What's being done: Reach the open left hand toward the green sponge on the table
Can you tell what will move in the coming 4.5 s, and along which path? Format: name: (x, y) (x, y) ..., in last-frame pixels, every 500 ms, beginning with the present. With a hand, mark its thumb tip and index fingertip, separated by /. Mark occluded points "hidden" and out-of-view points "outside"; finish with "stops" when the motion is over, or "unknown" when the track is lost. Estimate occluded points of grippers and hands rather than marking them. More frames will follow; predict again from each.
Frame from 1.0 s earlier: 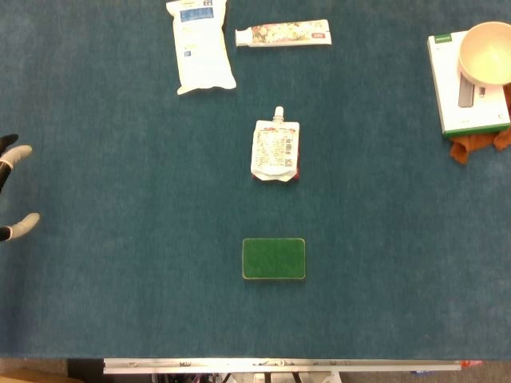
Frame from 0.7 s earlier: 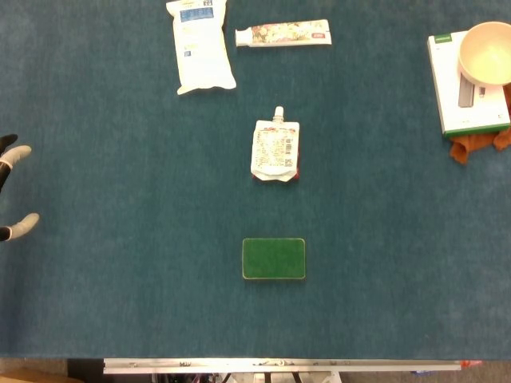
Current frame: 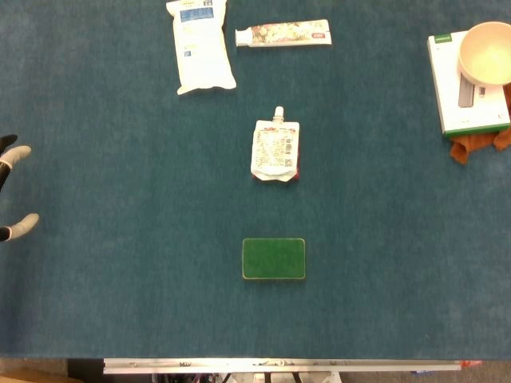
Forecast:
left robot hand: (37, 216)/(30, 149) (38, 216)/(30, 149) (39, 218)/(34, 152) (57, 222)/(41, 154) (67, 224)/(43, 151) (70, 225)/(42, 146) (84, 230)/(81, 151) (84, 211)/(131, 149) (95, 189)/(178, 164) (90, 186)/(197, 177)

